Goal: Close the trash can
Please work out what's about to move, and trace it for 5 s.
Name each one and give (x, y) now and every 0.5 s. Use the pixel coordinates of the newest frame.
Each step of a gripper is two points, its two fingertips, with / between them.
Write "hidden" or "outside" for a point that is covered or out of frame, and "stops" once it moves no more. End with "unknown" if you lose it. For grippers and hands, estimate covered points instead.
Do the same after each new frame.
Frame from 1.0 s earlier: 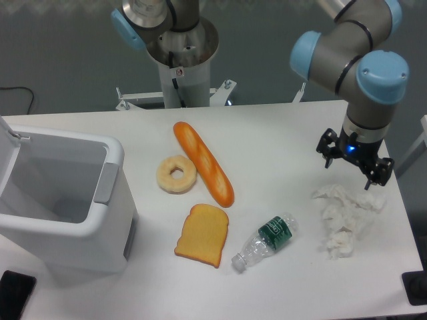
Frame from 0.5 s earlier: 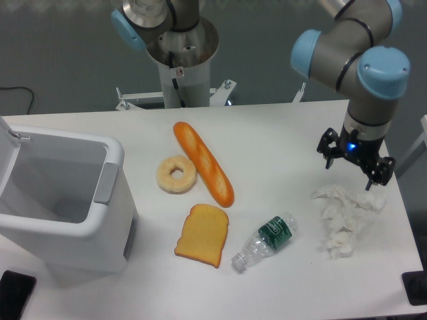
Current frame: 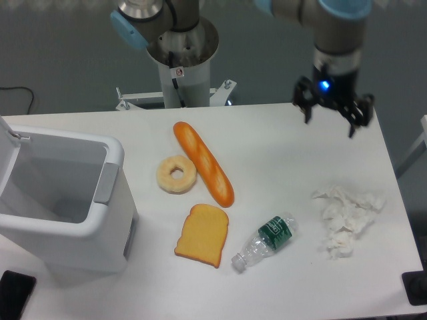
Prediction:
white trash can lid: (2, 153) (2, 153) (2, 153) (2, 153) (2, 153) (2, 153) (2, 153) (10, 157) (21, 162) (32, 167) (37, 172)
gripper: (351, 131)/(310, 119) (262, 102)/(221, 93) (167, 95)/(125, 84) (84, 94)/(44, 75) (21, 106)/outside outside (13, 130)/outside (43, 131)/outside (73, 137)/(25, 123) (105, 152)/(56, 140) (136, 173)/(88, 164)

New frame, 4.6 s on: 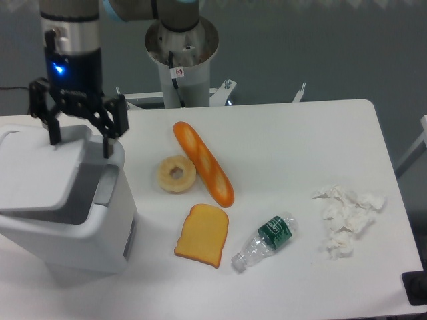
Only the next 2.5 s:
white trash can lid: (33, 168) (38, 172) (42, 176) (47, 180) stops
gripper: (107, 155)/(58, 143) (137, 174)/(89, 166) (153, 185)/(106, 177) (154, 182)/(106, 176) (217, 175)/(166, 175) (353, 168)/(306, 164)

